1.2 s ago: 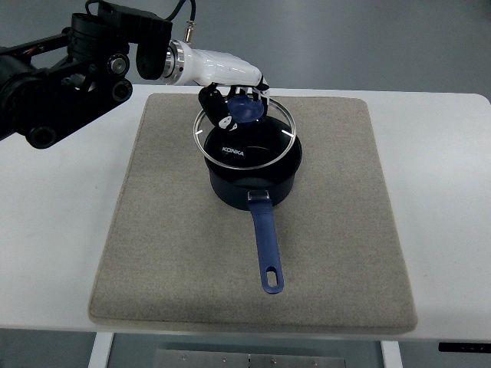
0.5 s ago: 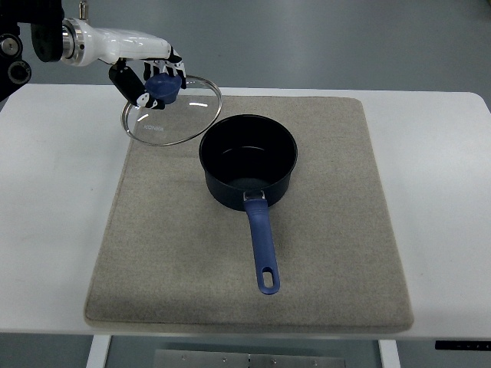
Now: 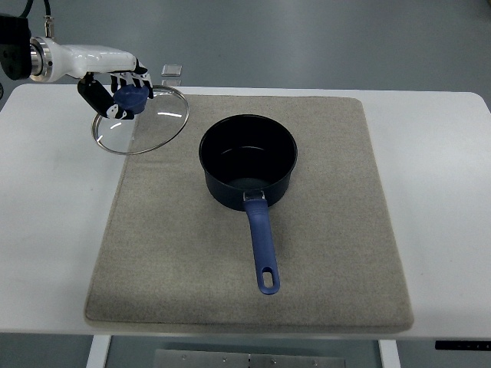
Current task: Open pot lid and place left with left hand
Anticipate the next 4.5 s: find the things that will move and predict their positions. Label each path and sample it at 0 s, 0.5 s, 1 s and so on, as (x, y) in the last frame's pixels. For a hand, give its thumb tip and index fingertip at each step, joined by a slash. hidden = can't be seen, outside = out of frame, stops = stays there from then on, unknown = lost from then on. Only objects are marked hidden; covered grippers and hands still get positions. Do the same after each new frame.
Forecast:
glass lid with blue knob: (140, 120) (143, 144) (152, 151) (159, 156) stops
left robot hand: (130, 116)/(151, 97) (133, 142)/(153, 123) (143, 149)/(162, 130) (149, 157)/(171, 130) (147, 157)/(179, 106) (159, 126)/(173, 70) (149, 69)/(145, 25) (136, 46)/(129, 20) (125, 45)/(122, 23) (120, 45)/(121, 25)

